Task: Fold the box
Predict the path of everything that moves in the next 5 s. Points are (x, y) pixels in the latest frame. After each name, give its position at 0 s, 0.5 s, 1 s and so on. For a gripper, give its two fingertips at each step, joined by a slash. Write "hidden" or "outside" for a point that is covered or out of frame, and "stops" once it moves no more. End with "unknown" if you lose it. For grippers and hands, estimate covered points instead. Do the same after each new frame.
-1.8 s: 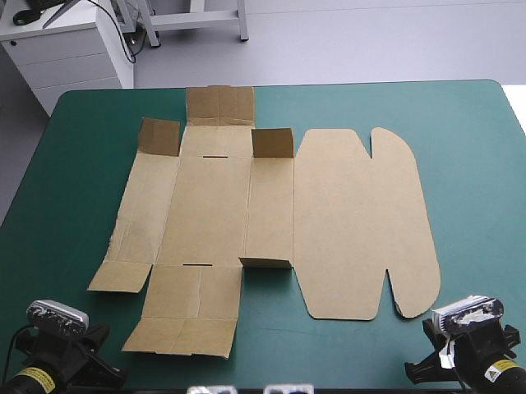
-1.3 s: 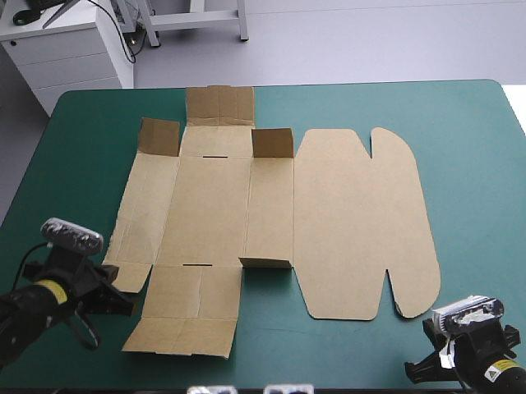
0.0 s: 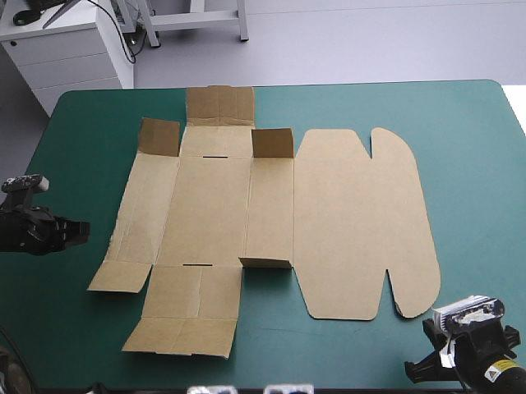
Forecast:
brown cardboard box: (270, 217) (270, 217) (270, 217) (270, 217) (272, 216) (279, 212) (285, 213) stops
left gripper: (88, 224)/(87, 237) (103, 226)/(99, 238) (118, 228)/(111, 238) (132, 230)/(123, 239) (137, 231)/(133, 234) (147, 219)/(144, 222) (152, 219)/(149, 222) (148, 208)/(138, 214) (134, 195)/(118, 200) (123, 201)/(104, 206) (143, 217)/(124, 227)

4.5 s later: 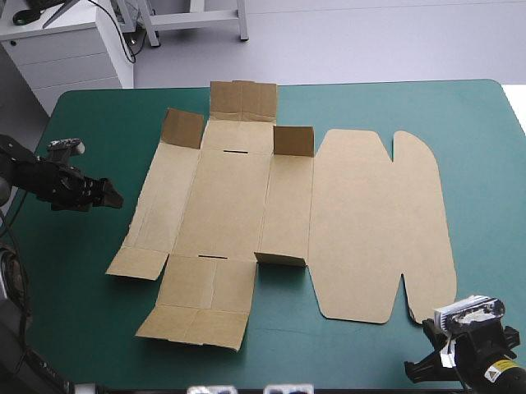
brown cardboard box: (287, 213) (287, 213) (287, 213) (288, 213) (292, 213) (311, 212) (329, 210) (343, 213) (328, 236) (312, 260) (306, 267)
left gripper: (122, 201)/(104, 206) (144, 217)/(125, 227) (168, 216)/(146, 226) (179, 217)/(157, 226) (182, 217)/(176, 221) (200, 195)/(196, 199) (219, 173)/(215, 176) (237, 157)/(234, 159) (251, 173)/(249, 172) (264, 188)/(264, 185) (265, 192)/(265, 187)
right gripper: (424, 325)/(428, 320) (424, 325)/(428, 320) (424, 325)/(428, 320) (424, 325)/(428, 320) (424, 325)/(428, 320) (424, 325)/(428, 320) (424, 325)/(428, 320) (424, 325)/(428, 320) (424, 325)/(428, 320) (424, 325)/(428, 320) (425, 288)/(429, 283)

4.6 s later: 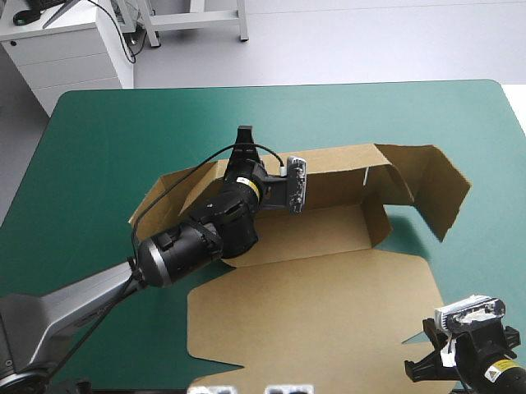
brown cardboard box: (308, 267) (306, 267) (303, 268) (302, 267) (300, 266) (298, 266) (294, 267) (293, 267) (292, 269) stops
left gripper: (268, 193)/(268, 189) (263, 191)/(263, 187) (259, 189)/(259, 185) stops
right gripper: (424, 325)/(428, 320) (426, 273)/(430, 268) (428, 222)/(431, 216) (420, 152)/(423, 146) (403, 146)/(405, 142) (389, 165)/(392, 160) (392, 178)/(395, 174) (390, 196)/(392, 191) (383, 215)/(389, 208) (374, 227)/(391, 218) (360, 236)/(387, 224)

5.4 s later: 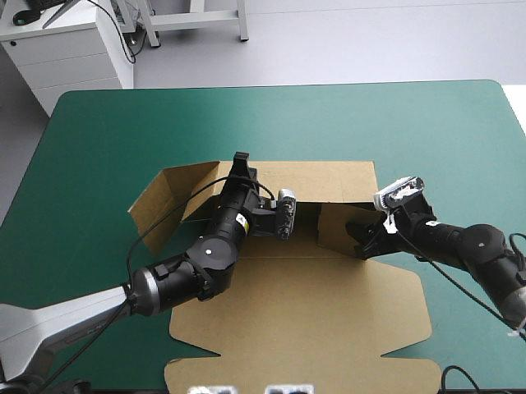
brown cardboard box: (290, 272) (289, 271) (306, 274) (305, 274) (305, 274) (305, 274) (305, 274) (305, 271) (309, 262) (310, 271) (311, 269)
left gripper: (256, 190)/(256, 185) (258, 201)/(258, 173) (290, 220)/(291, 182) (309, 250)/(314, 212) (266, 222)/(266, 179) (157, 151)/(167, 124) (93, 129)/(94, 123) (93, 168)/(96, 164) (85, 173)/(87, 168) stops
right gripper: (347, 226)/(380, 213) (364, 213)/(379, 206) (373, 208)/(380, 203) (374, 208)/(381, 203) (374, 208)/(381, 203) (374, 208)/(381, 203) (374, 208)/(380, 203) (377, 204)/(384, 200) (388, 194)/(395, 191) (384, 208)/(391, 206) (376, 194)/(388, 191)

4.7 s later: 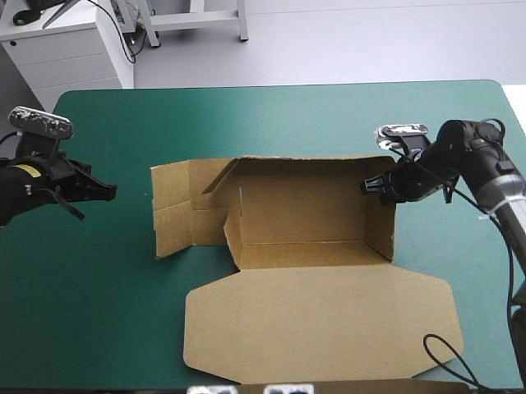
brown cardboard box: (311, 268) (311, 269) (311, 270) (311, 270) (309, 270) (322, 260) (342, 256) (348, 258) (348, 257) (348, 252) (348, 246)
left gripper: (87, 170)/(90, 166) (88, 172)/(91, 168) (90, 174)/(92, 171) (90, 174)/(92, 171) (92, 174)/(95, 171) (94, 174)/(96, 171) (86, 182)/(89, 178) (113, 198)/(114, 194) (162, 212)/(162, 207) (191, 205)/(191, 200) (213, 194)/(213, 189)
right gripper: (380, 200)/(388, 198) (373, 190)/(389, 188) (370, 187)/(393, 185) (374, 214)/(405, 213) (377, 218)/(395, 217) (397, 206)/(407, 204) (426, 195)/(434, 192) (438, 193)/(445, 191) (439, 192)/(446, 190) (437, 186)/(444, 183) (434, 180)/(441, 178)

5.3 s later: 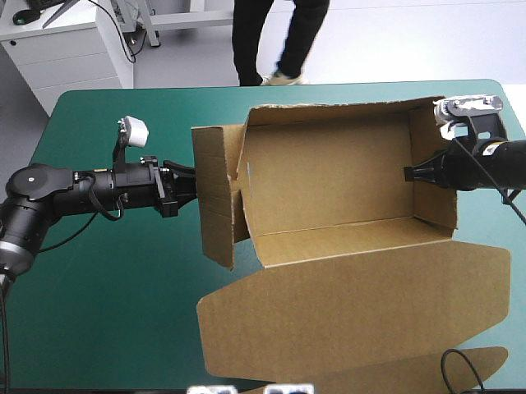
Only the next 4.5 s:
brown cardboard box: (346, 243) (340, 240) (334, 237) (329, 233) (324, 229) (314, 227) (309, 236) (308, 251) (304, 258) (300, 266)
left gripper: (219, 183)/(219, 178) (227, 183)/(227, 178) (235, 183)/(235, 177) (247, 179)/(239, 168) (258, 164)/(235, 152) (250, 153)/(230, 150) (241, 160)/(232, 158) (242, 177)/(234, 176) (240, 186)/(232, 185) (237, 195)/(230, 194)
right gripper: (431, 178)/(438, 176) (422, 174)/(429, 172) (413, 170)/(420, 168) (408, 165)/(415, 163) (406, 159)/(414, 157) (399, 160)/(406, 159) (390, 174)/(397, 173) (380, 190)/(387, 190) (372, 199)/(380, 198) (365, 207)/(373, 206)

